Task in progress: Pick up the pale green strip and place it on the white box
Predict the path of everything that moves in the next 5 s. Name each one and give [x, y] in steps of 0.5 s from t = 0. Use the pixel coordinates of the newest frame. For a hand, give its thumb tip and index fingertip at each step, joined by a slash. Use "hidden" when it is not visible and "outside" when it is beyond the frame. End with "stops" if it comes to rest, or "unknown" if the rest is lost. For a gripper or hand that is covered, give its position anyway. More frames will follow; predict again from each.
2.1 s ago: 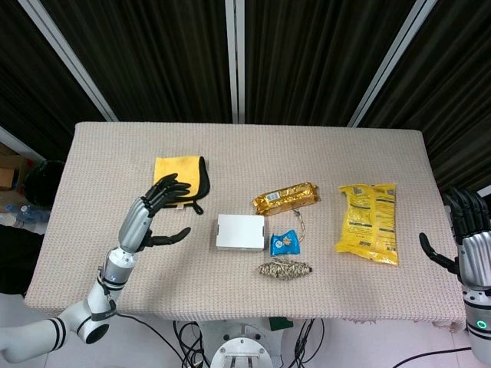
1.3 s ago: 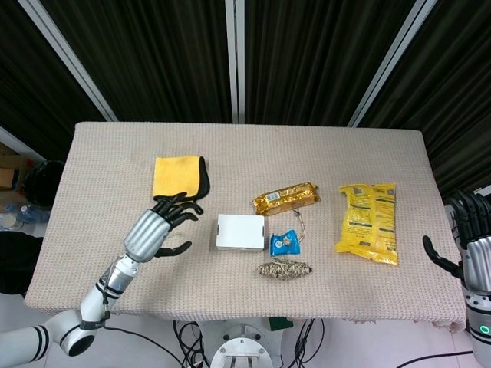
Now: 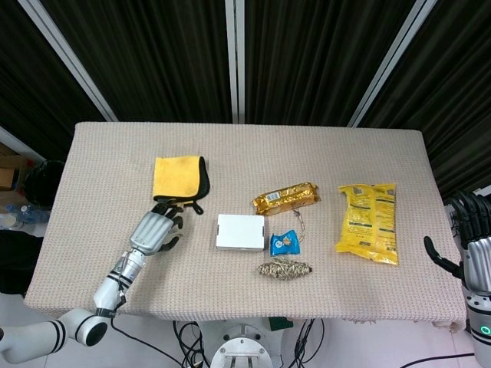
pale green strip: [171, 235] [171, 235] [171, 235] [171, 235] [171, 235] [171, 234] [190, 235] [223, 234] [238, 233] stops
left robot hand: [178, 237]/[180, 227] [176, 238]/[178, 229] [175, 238]/[176, 230] [174, 237]/[174, 232] [174, 236]/[174, 232] [173, 235]/[173, 233] [190, 235]/[191, 232] [222, 236]/[224, 233] [237, 235]/[240, 231] [239, 234]/[241, 230] [240, 231]/[248, 222]
right robot hand: [427, 237]/[451, 199] [425, 237]/[450, 200] [425, 237]/[449, 200] [425, 237]/[448, 200] [424, 237]/[447, 200] [423, 238]/[447, 201] [426, 238]/[451, 201] [437, 238]/[464, 199] [444, 237]/[474, 198] [447, 236]/[478, 197] [448, 236]/[479, 197]

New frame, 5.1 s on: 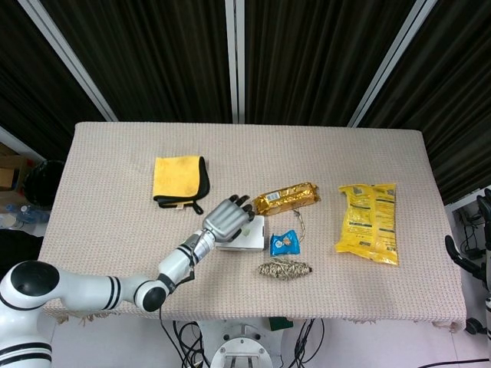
left robot hand: [240, 231]/[250, 221] [238, 233]/[250, 217] [238, 245]/[246, 223] [245, 259]/[246, 231] [246, 259]/[248, 233] [249, 260]/[250, 234] [249, 260]/[249, 234] [250, 259]/[250, 233] [251, 257]/[250, 231] [249, 255]/[247, 229] [247, 255]/[245, 230]
right robot hand: [448, 236]/[479, 197] [445, 235]/[476, 196] [441, 236]/[469, 197] [440, 236]/[468, 197] stops

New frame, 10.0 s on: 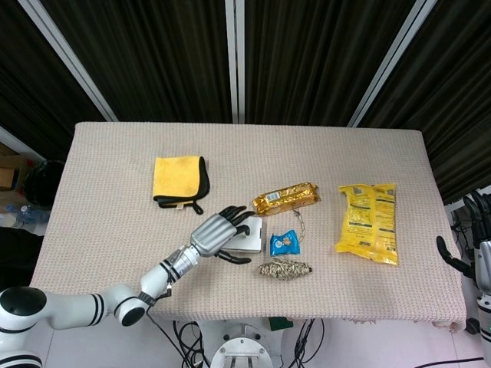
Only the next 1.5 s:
left robot hand: [250, 261]/[248, 235] [249, 261]/[246, 235] [228, 252]/[226, 223] [198, 240]/[196, 204]

